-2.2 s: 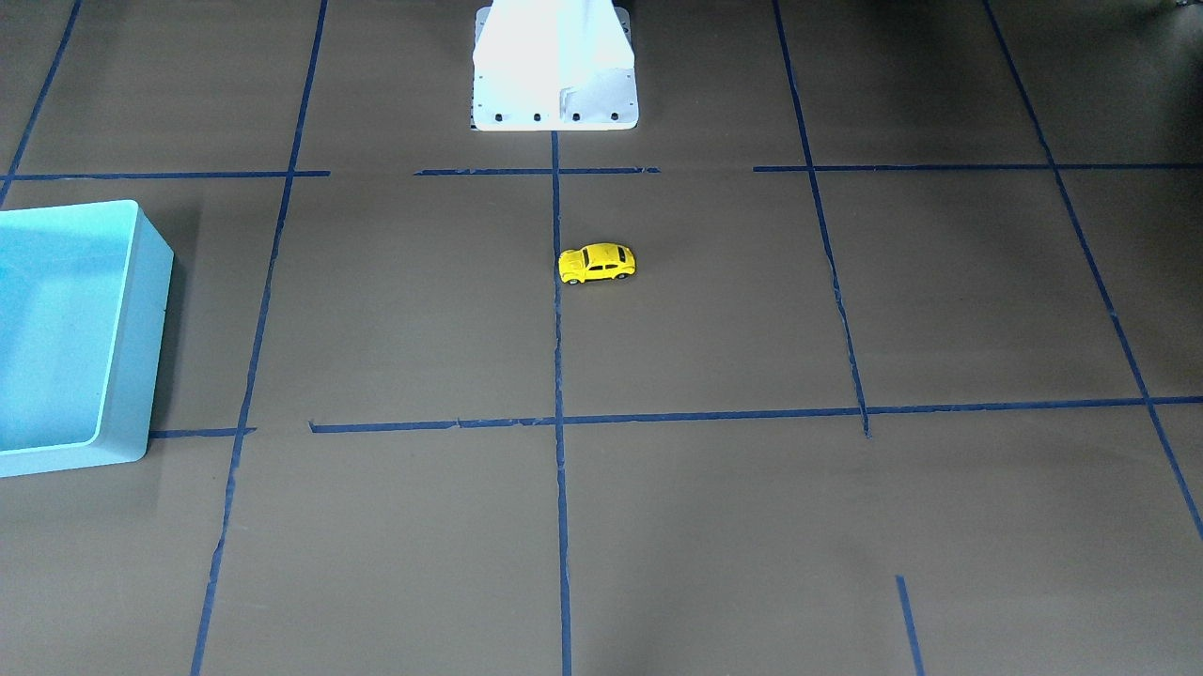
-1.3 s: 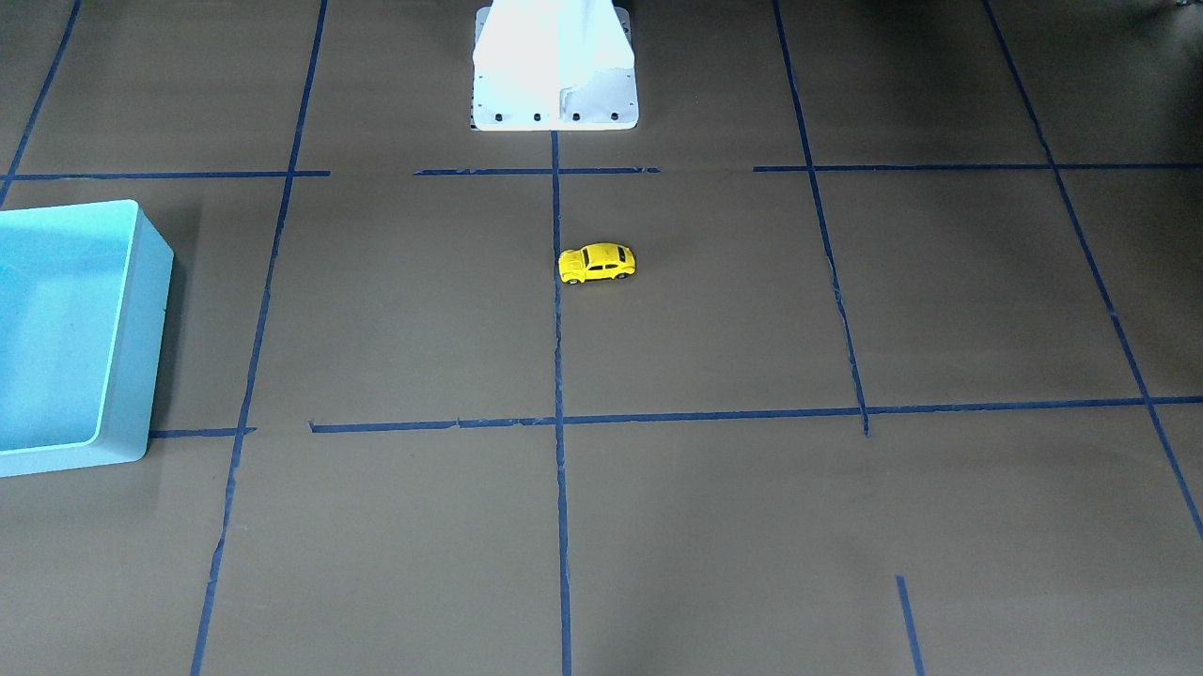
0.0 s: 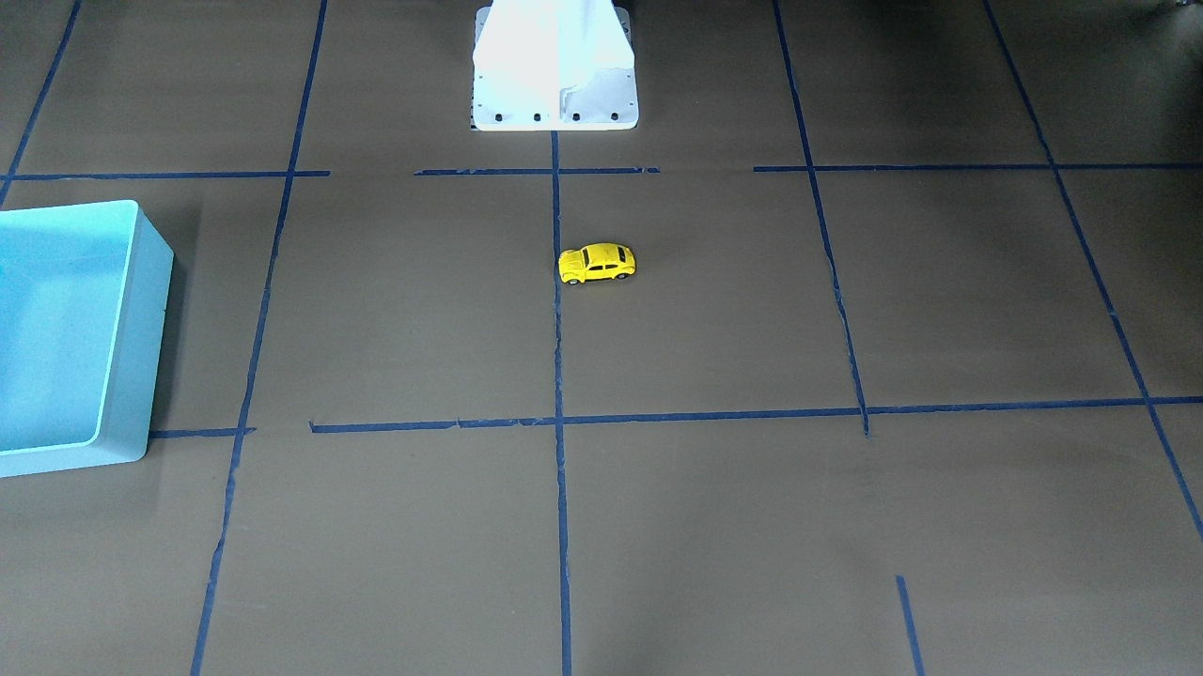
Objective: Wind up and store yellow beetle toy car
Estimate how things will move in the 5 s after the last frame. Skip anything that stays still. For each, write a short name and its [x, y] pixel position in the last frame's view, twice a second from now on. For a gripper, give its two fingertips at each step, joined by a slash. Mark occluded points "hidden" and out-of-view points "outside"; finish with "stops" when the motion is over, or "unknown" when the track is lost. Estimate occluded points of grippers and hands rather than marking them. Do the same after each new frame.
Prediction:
robot's left gripper: outside outside outside/[1179, 225] [1143, 248]/[1058, 207] [891, 256]/[868, 191] [753, 241]/[749, 178] [653, 243]/[647, 184] [613, 267]/[605, 212] [603, 292]/[594, 237] [597, 293]/[587, 239] [590, 284]/[580, 232]

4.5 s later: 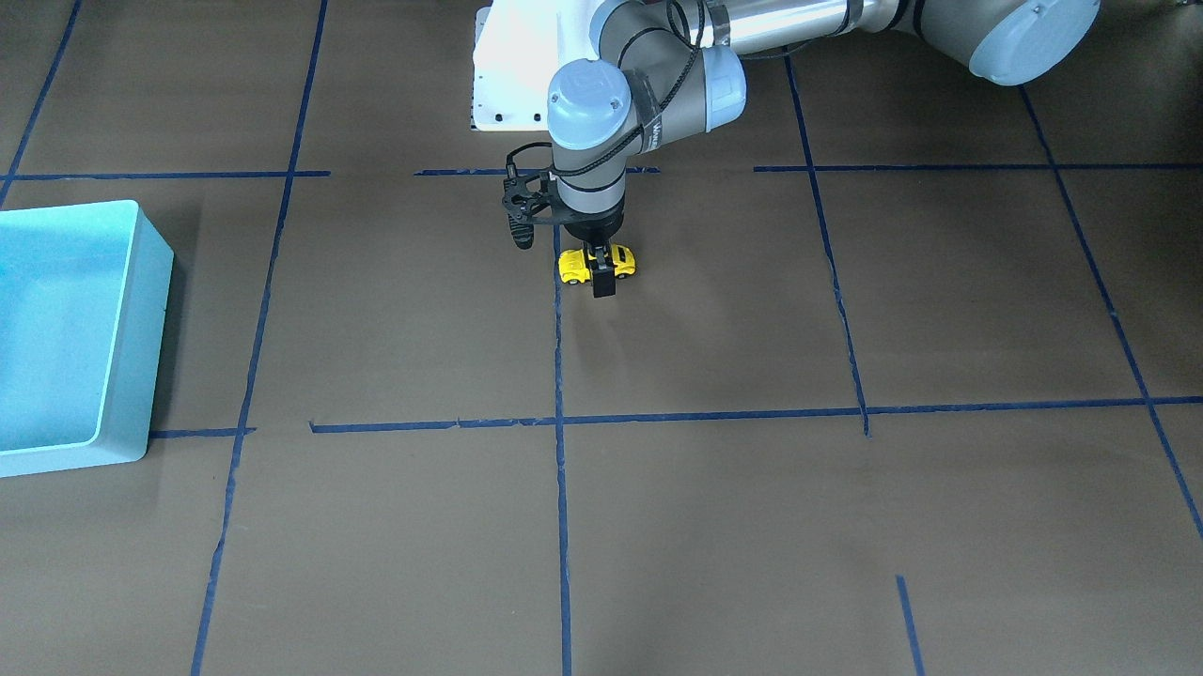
yellow beetle toy car: [598, 263] [598, 263] [598, 263] [598, 263] [598, 263] [596, 265] [591, 274] [586, 282] [590, 291] [598, 300] [619, 308]
robot's left gripper: [597, 292]/[586, 239] [590, 285]/[580, 232] [585, 292]/[576, 240] [582, 291]/[574, 241] [580, 288]/[574, 249] [579, 288]/[575, 259] [571, 299]/[570, 269] [563, 304]/[563, 274] [560, 309]/[560, 279] [562, 316]/[562, 287] [594, 327]/[594, 297]

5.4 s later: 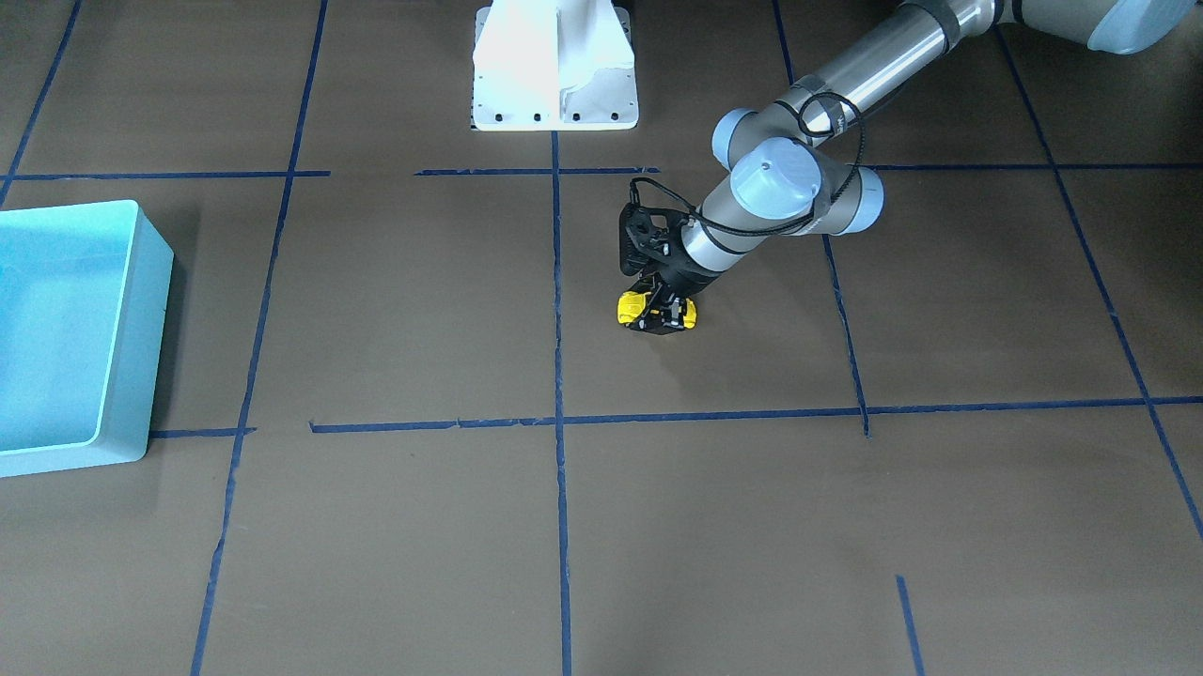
yellow beetle toy car: [658, 312] [695, 314] [733, 315] [546, 311] [358, 307] [225, 304] [217, 304] [210, 304] stops
robot's left gripper: [634, 330]/[634, 300] [720, 328]/[718, 298] [791, 352]/[780, 296] [817, 359]/[804, 300] [844, 360]/[826, 298] [928, 358]/[893, 290] [1033, 324]/[976, 267] [1167, 295]/[1089, 265] outside/[1198, 231] outside outside

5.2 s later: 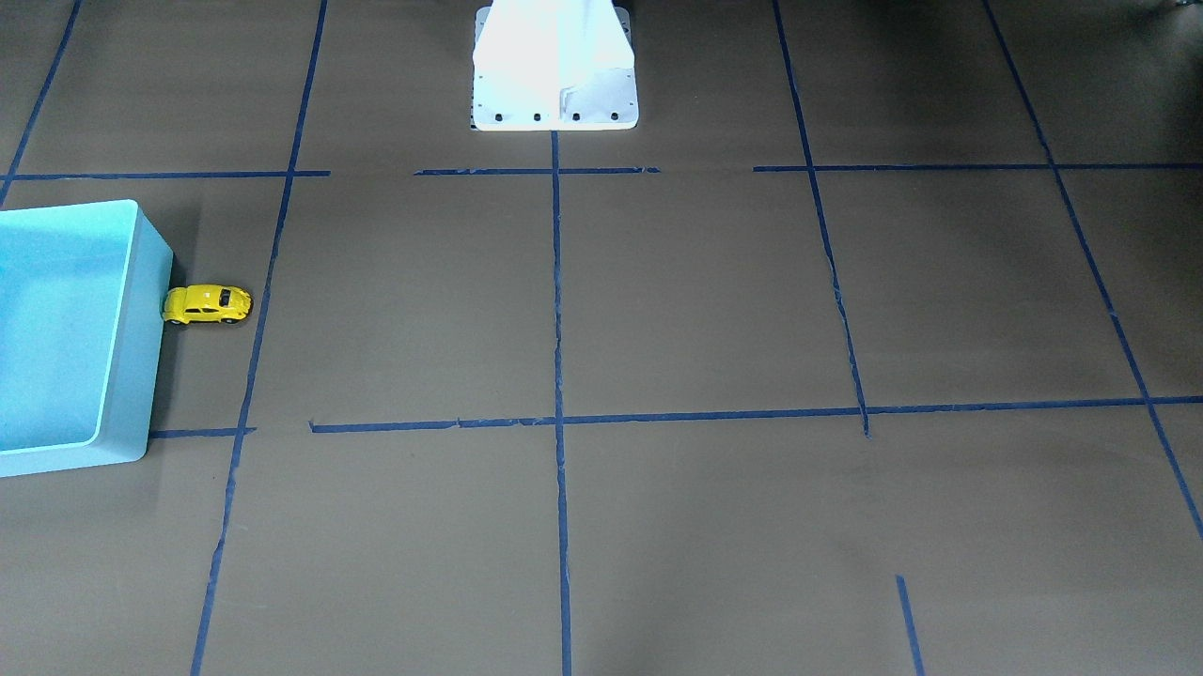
robot's right gripper: outside outside outside outside outside outside outside outside [145, 227]/[86, 285] [179, 258]/[148, 319] [203, 285]/[185, 345]

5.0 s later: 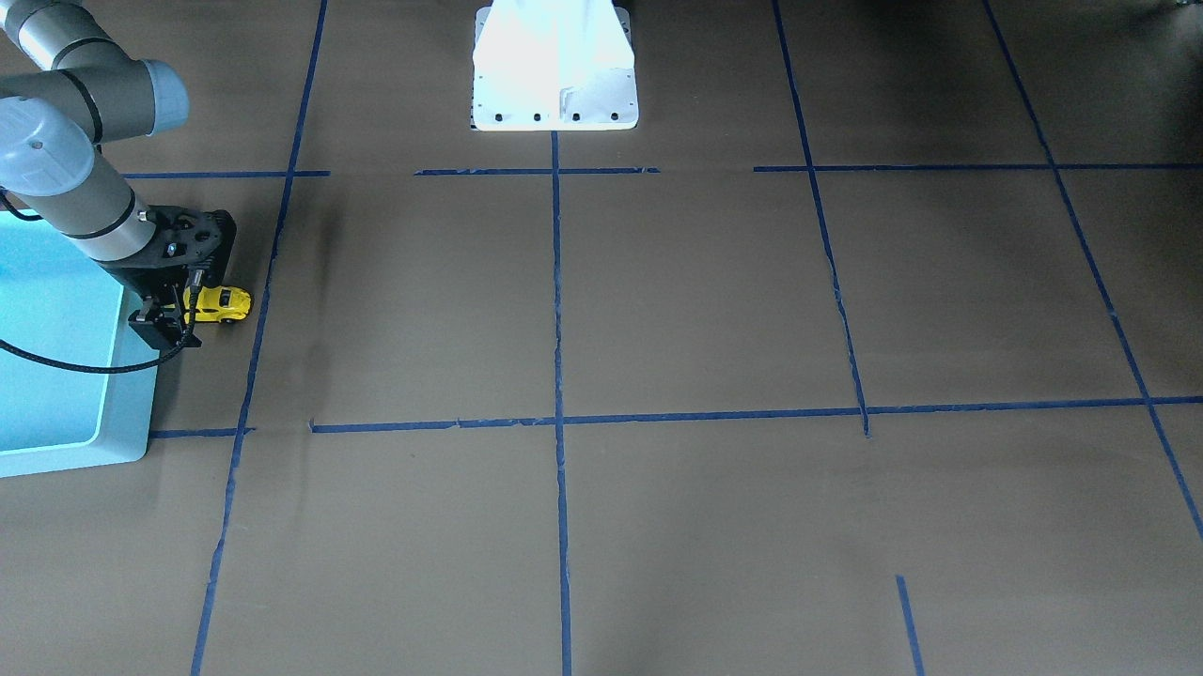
yellow beetle toy car: [207, 304] [207, 304] [207, 304] [205, 296] [199, 269] [194, 243] [154, 228] [110, 274] [67, 322] [54, 344] [59, 350]
robot's right gripper: [204, 286]/[187, 345] [216, 277]/[201, 335] [210, 270]/[196, 327] [213, 278]/[202, 329] [206, 297]/[199, 324] [202, 240]/[193, 268] [107, 235]/[95, 265] [47, 301]/[34, 332] [44, 323]/[32, 354] [52, 326]/[40, 357] [59, 317]/[42, 361]

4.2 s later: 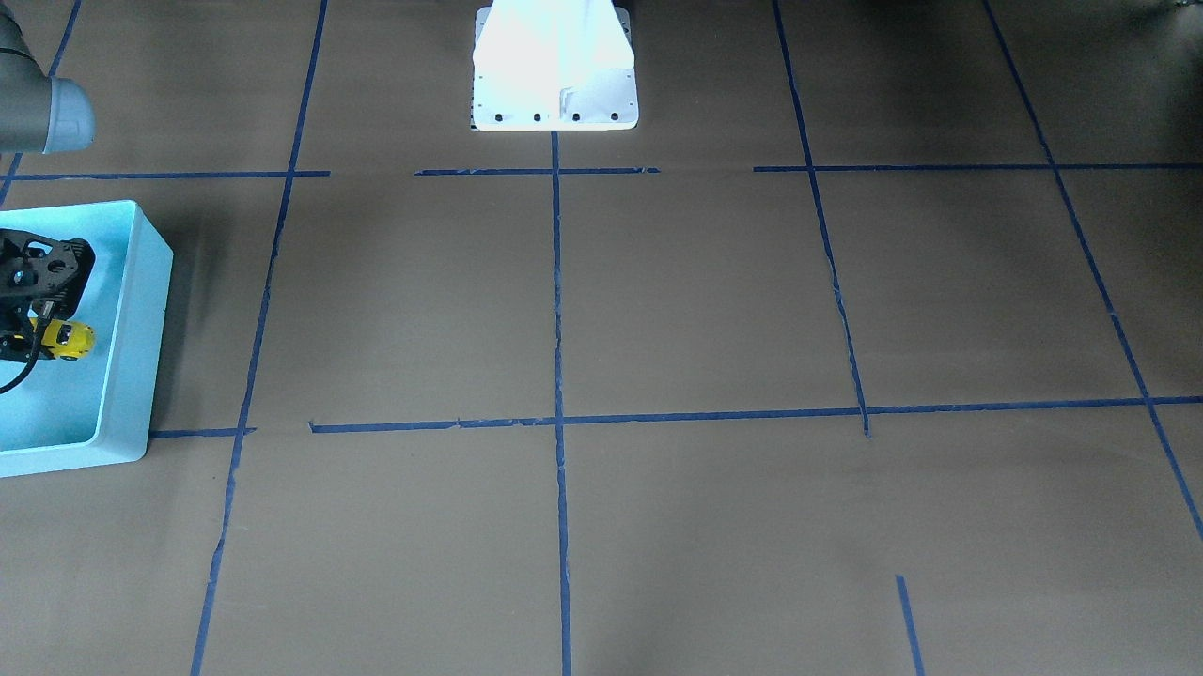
yellow beetle toy car: [51, 340] [56, 346] [61, 352] stops
robot's right gripper: [47, 326]/[35, 356] [54, 326]/[42, 357] [65, 310]/[46, 361] [41, 276]/[11, 340] outside outside outside outside outside outside outside

